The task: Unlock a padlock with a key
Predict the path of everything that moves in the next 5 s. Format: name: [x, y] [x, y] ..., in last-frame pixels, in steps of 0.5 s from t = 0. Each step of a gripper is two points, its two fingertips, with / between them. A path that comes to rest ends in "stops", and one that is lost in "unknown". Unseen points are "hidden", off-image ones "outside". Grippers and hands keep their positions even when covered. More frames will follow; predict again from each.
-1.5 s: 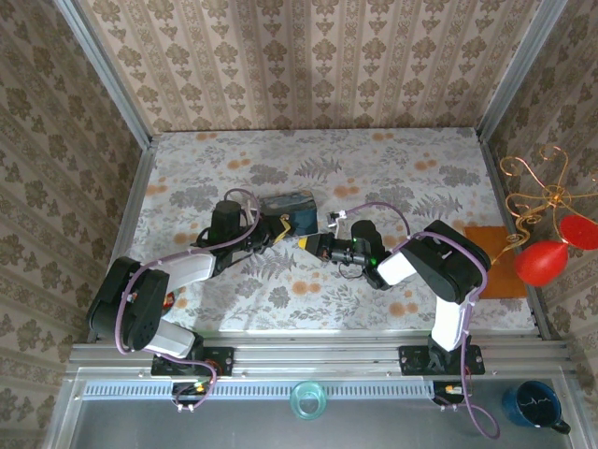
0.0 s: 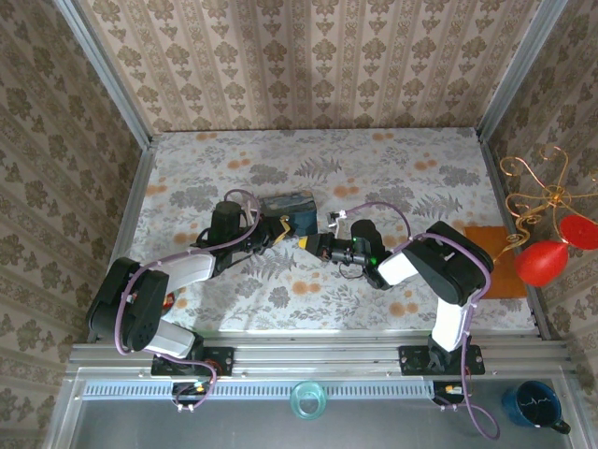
small padlock: [283, 224] [283, 224] [284, 224] [284, 223] [283, 221] [283, 220] [283, 219] [283, 218] [286, 215] stops

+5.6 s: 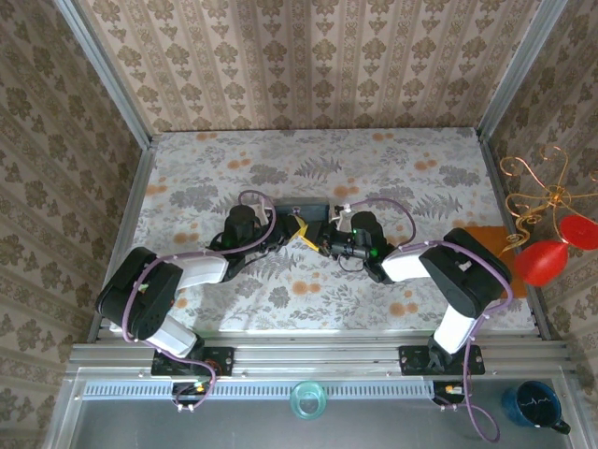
small padlock: [296, 215] [296, 215] hidden hidden hidden [287, 242] stops
small key: [300, 238] [292, 266] [292, 267] [291, 268] [291, 268] [291, 268] [291, 268] [291, 268] [293, 250] [291, 238] [284, 239]
robot's left gripper: [304, 225]/[305, 223] [299, 226]/[300, 225] [291, 242]/[293, 240] [284, 242]/[291, 237] [265, 257]/[274, 250] [257, 257]/[267, 252] [255, 260]/[266, 255] [260, 260]/[269, 256] [279, 259]/[287, 261] [280, 246]/[287, 254] [288, 247]/[292, 252]
robot's right gripper: [301, 228]/[304, 232] [310, 228]/[315, 232] [300, 249]/[313, 250] [296, 257]/[312, 255] [290, 258]/[305, 255] [293, 258]/[304, 255] [298, 256]/[301, 256] [300, 259]/[300, 259] [299, 239]/[300, 239] [295, 225]/[296, 225] [289, 230]/[290, 230]

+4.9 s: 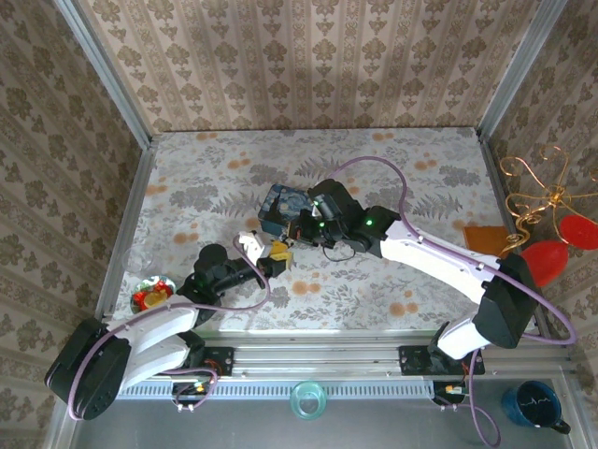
small key: [285, 239] [283, 240] [287, 243] [297, 251] [306, 262] [306, 265] [306, 265] [307, 266] [311, 269] stops
robot's left gripper: [287, 246]/[292, 253] [291, 246]/[293, 250] [292, 248]/[292, 248] [298, 249]/[298, 250] [307, 264]/[308, 264] [308, 267]/[308, 267] [308, 267]/[308, 268] [308, 267]/[308, 268] [310, 273]/[310, 273] stops
robot's right gripper: [290, 228]/[291, 228] [288, 231]/[289, 231] [287, 231]/[288, 231] [311, 222]/[318, 218] [305, 259]/[308, 250] [306, 262]/[307, 257] [307, 262]/[309, 255] [309, 262]/[312, 252] [311, 258]/[316, 247] [310, 260]/[314, 248] [310, 267]/[313, 259]

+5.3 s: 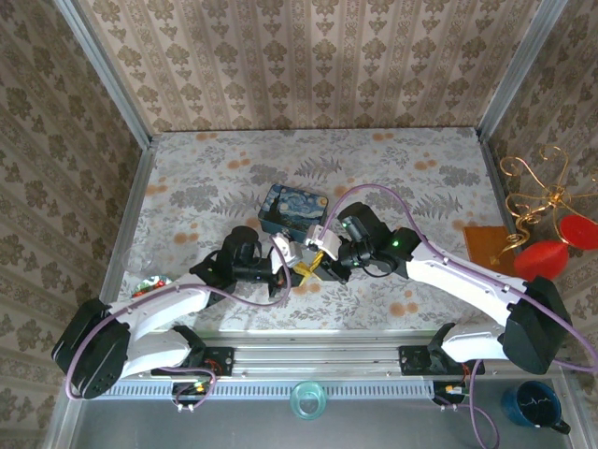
blue Starry Night tin box: [293, 214] [293, 214] [293, 214] [293, 214] [293, 214] [294, 213] [299, 206] stops
small key: [311, 270] [312, 271] [311, 270] [312, 265] [318, 245] [321, 240] [321, 240] [321, 241] [321, 242] [321, 242] hidden
robot's left gripper: [311, 273]/[311, 274] [312, 276]/[312, 276] [312, 275]/[312, 275] [312, 275]/[312, 275] [273, 231]/[285, 242] [265, 248]/[282, 247] [281, 228]/[299, 227] [286, 227]/[304, 226] [291, 225]/[301, 226] [298, 230]/[301, 230] [298, 234]/[301, 232]
robot's right gripper: [312, 266]/[313, 262] [312, 265]/[313, 261] [311, 266]/[313, 262] [312, 265]/[312, 264] [324, 232]/[325, 231] [323, 232]/[324, 232] [326, 233]/[326, 233] [327, 232]/[327, 232] [326, 233]/[327, 233] [328, 233]/[329, 233] [328, 245]/[329, 245]

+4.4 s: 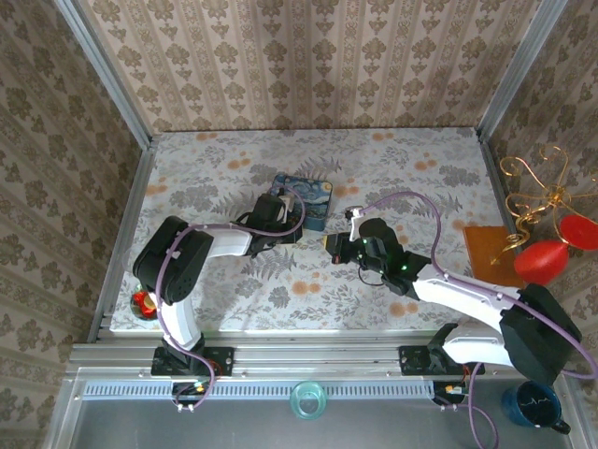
blue Starry Night tin box: [301, 201] [301, 205] [302, 209] [303, 210] [306, 210] stops
small key: [321, 242] hidden hidden hidden hidden [323, 235] [324, 234] [324, 232] [325, 231] [323, 230] [320, 228]
robot's left gripper: [298, 229]/[302, 229] [297, 232]/[299, 231] [303, 237]/[304, 235] [312, 232]/[313, 230] [312, 229]/[313, 227] [314, 230]/[314, 228] [314, 229]/[315, 227] [314, 228]/[315, 226] stops

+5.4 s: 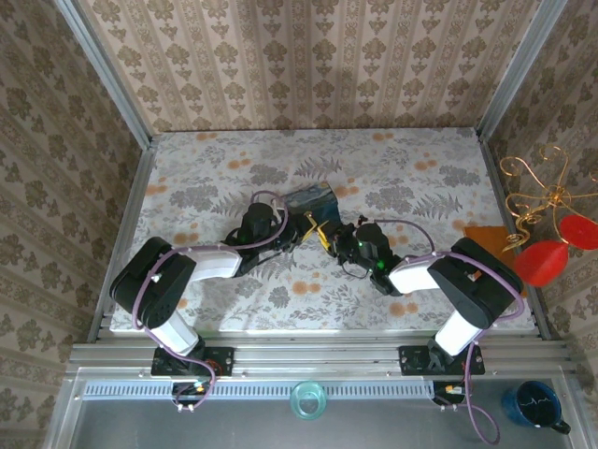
blue Starry Night tin box: [311, 208] [300, 212] [294, 216] [291, 219] stops
small padlock: [307, 219] [298, 222] [290, 226] [288, 231] [287, 231] [286, 232] hidden hidden hidden [293, 254] [289, 249]
small key: [317, 228] [317, 229] [302, 253] [297, 254] [295, 251] [292, 247] [292, 247] [293, 250] hidden [298, 255] [292, 253]
robot's left gripper: [316, 225]/[317, 223] [302, 228]/[303, 226] [296, 233]/[297, 231] [293, 239]/[295, 237] [293, 239]/[295, 238] [294, 239]/[295, 238] [293, 242]/[295, 241] [289, 244]/[291, 242] [291, 250]/[293, 249] [278, 245]/[291, 242] [249, 224]/[267, 220]
robot's right gripper: [320, 224]/[321, 229] [318, 223]/[326, 226] [302, 251]/[311, 240] [300, 249]/[308, 239] [296, 248]/[303, 238] [297, 244]/[301, 238] [297, 249]/[298, 248] [296, 251]/[305, 247] [302, 250]/[311, 247] [299, 249]/[308, 247] [294, 248]/[305, 245]

